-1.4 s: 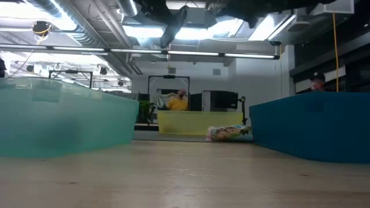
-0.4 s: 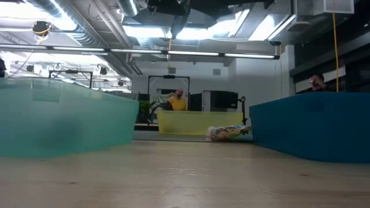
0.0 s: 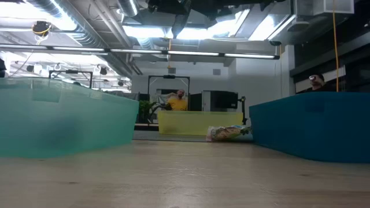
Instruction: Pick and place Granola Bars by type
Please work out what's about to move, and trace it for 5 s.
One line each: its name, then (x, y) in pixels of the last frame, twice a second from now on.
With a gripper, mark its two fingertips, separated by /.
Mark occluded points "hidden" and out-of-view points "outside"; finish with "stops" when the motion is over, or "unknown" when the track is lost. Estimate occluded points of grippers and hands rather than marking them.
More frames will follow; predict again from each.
blue granola bar: (181, 16) (191, 12) (200, 8) (206, 5) hidden (310, 21) (334, 61) (346, 90) (308, 72) (258, 57) (222, 76)
robot's left gripper: (185, 14)/(185, 13) (185, 13)/(186, 13) (174, 5)/(175, 4) outside (162, 1)/outside (164, 3)/(166, 1) (164, 3)/(166, 1) (164, 3)/(166, 1) (164, 3)/(166, 1) (165, 3)/(166, 1) (162, 5)/(164, 3)
robot's right gripper: outside/(185, 3) outside outside outside outside outside (325, 40)/(320, 46) (345, 81)/(341, 86) (310, 49)/(307, 55) (249, 38)/(248, 43) (214, 64)/(213, 67)

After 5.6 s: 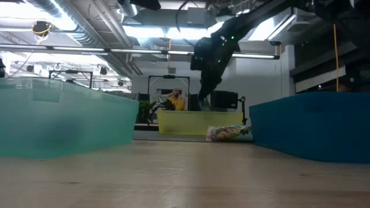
blue granola bar: (205, 110) (201, 115) (199, 117) (197, 118) hidden hidden hidden hidden hidden hidden hidden
robot's left gripper: (158, 10)/(160, 8) (161, 18)/(163, 17) (160, 19)/(163, 18) (160, 19)/(163, 18) (160, 18)/(163, 18) (148, 35)/(150, 34) (130, 60)/(128, 60) (109, 88)/(105, 87) (102, 106)/(94, 105) (115, 118)/(100, 120) (112, 133)/(97, 135)
robot's right gripper: (199, 99)/(199, 100) (196, 106)/(195, 106) (194, 105)/(194, 105) (192, 104)/(192, 105) (194, 100)/(195, 101) (203, 66)/(202, 71) (224, 51)/(219, 58) (237, 25)/(234, 33) (237, 18)/(234, 28) (234, 13)/(232, 24) (234, 14)/(232, 24)

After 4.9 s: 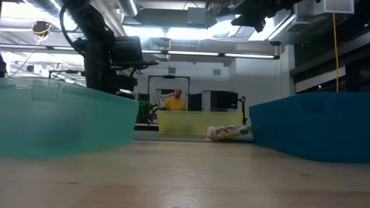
white granola bar: hidden (120, 134) (120, 134) (120, 134) hidden hidden (147, 52) (159, 16) (166, 6) (171, 2) (171, 2)
robot's left gripper: (113, 133)/(97, 135) (115, 125)/(108, 126) (120, 105)/(120, 105) (114, 119)/(105, 119) (115, 134)/(104, 135) (111, 121)/(109, 121) (155, 48)/(154, 47) (167, 10)/(167, 9) outside outside outside
robot's right gripper: (234, 14)/(232, 24) (233, 16)/(232, 25) (234, 17)/(232, 26) (235, 18)/(233, 28) (237, 23)/(236, 32) (238, 23)/(236, 32) (240, 30)/(239, 39) (231, 16)/(230, 23) outside/(217, 2) outside outside

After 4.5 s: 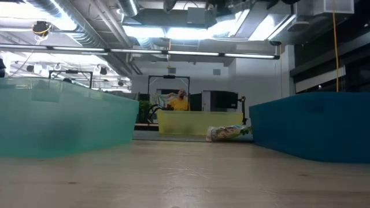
white granola bar: (171, 2) (171, 2) (171, 2) (171, 2) (170, 1) (215, 6) (273, 6) (319, 35) (343, 70) (346, 96) hidden
robot's right gripper: outside outside outside outside outside outside outside (316, 15)/(313, 20) (321, 63)/(321, 66) (328, 96)/(327, 99) (326, 111)/(324, 113)

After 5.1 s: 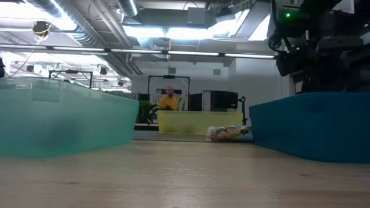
robot's right gripper: (326, 112)/(324, 114) (318, 96)/(313, 104) (317, 72)/(312, 78) (288, 81)/(286, 82) (276, 97)/(284, 98) (274, 115)/(285, 116) (275, 131)/(287, 131) (278, 134)/(284, 134) (272, 115)/(274, 116) (253, 53)/(254, 54) (246, 18)/(246, 19)

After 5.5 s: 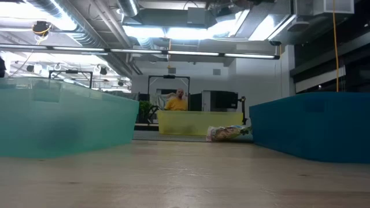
red and silver snack packet: (238, 1) hidden hidden hidden hidden hidden hidden (149, 128) stops
robot's left gripper: outside outside outside outside outside outside outside outside (180, 34)/(181, 34) (159, 92)/(162, 92) (156, 121)/(159, 124)
robot's right gripper: outside outside outside outside outside outside outside outside outside outside/(230, 1) (240, 3)/(234, 7)

